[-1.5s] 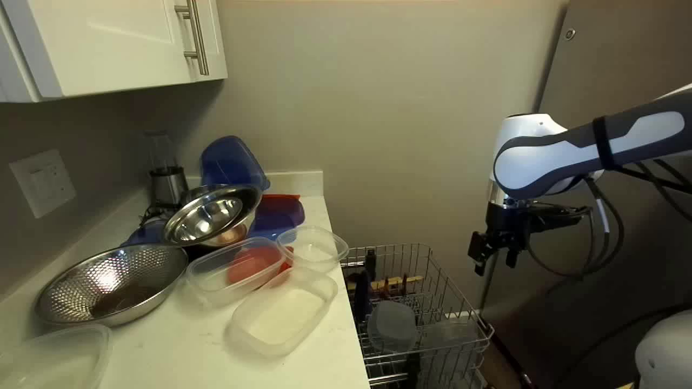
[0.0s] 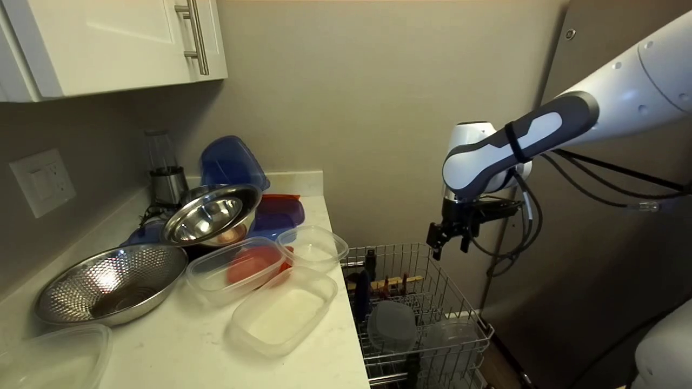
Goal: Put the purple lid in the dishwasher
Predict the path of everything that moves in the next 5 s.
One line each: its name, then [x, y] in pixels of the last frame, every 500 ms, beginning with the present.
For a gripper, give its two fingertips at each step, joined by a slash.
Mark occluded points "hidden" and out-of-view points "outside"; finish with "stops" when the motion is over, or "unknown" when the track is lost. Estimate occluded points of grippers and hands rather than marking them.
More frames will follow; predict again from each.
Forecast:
gripper: [463, 251]/[438, 258] [419, 235]/[395, 241] [387, 216]/[364, 222] [362, 212]/[340, 214] [350, 209]/[328, 206] [350, 209]/[327, 206] [349, 209]/[327, 206] [336, 212]/[315, 207] [323, 220]/[302, 214] [315, 218]/[295, 210] [309, 216]/[290, 207]

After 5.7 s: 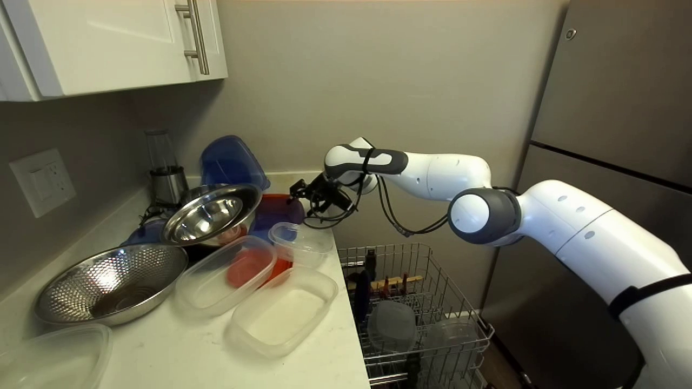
purple lid: [276, 215] [276, 215] [276, 215] [275, 215] [272, 199] [271, 180] [288, 163] [313, 147] [333, 162] [351, 185] [369, 208]
gripper: [307, 215]/[289, 204] [303, 217]/[284, 206] [298, 218]/[281, 207] [289, 216]/[280, 210] [288, 195]/[287, 194] [293, 178]/[291, 176] [309, 154]/[307, 153] [332, 134]/[331, 134] [359, 143]/[358, 143] [377, 159]/[375, 159] [383, 186]/[381, 187]

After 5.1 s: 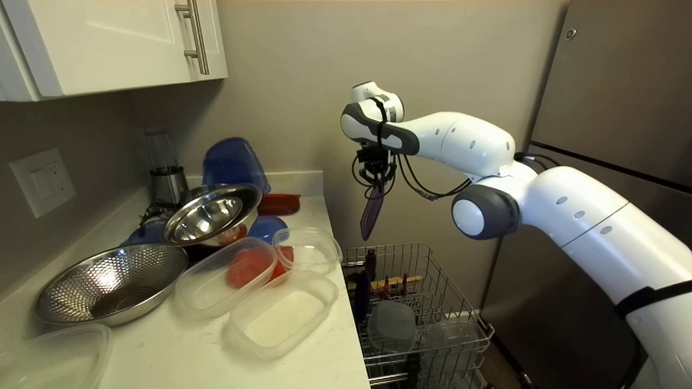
purple lid: [372, 211] [376, 237] [380, 243] [389, 240] [398, 239] [406, 247] [411, 259] [406, 259] [406, 256] [408, 250] [407, 251]
gripper: [384, 191]/[382, 191] [388, 215]/[386, 215] [390, 221]/[389, 221] [390, 221]/[389, 221] [404, 216]/[403, 216] [410, 225]/[408, 225] [414, 237]/[413, 238] [405, 239]/[404, 240] [404, 238]/[403, 239] [410, 226]/[409, 227] [409, 228]/[408, 229]

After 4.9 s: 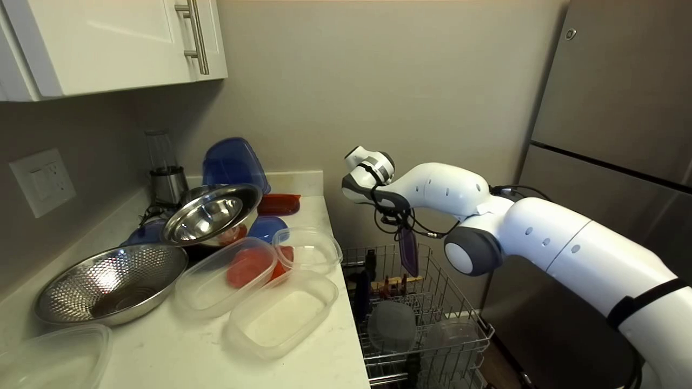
purple lid: [408, 250] [404, 258] [403, 263] [407, 265] [406, 269] [403, 274] [404, 274] [405, 274] [408, 281] [411, 292] [411, 292]
gripper: [410, 226]/[408, 228] [406, 236]/[404, 237] [403, 242]/[402, 243] [410, 241]/[409, 242] [409, 246]/[408, 247] [406, 254]/[405, 255] [408, 252]/[407, 252] [410, 252]/[409, 252] [413, 252]/[407, 255] [417, 248]/[402, 257] [418, 245]/[399, 256]

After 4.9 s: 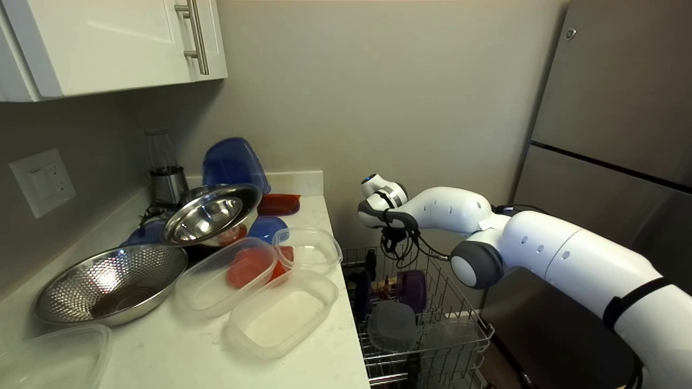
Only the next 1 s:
gripper: [418, 245]/[399, 256] [417, 244]/[399, 254] [414, 233]/[394, 243]

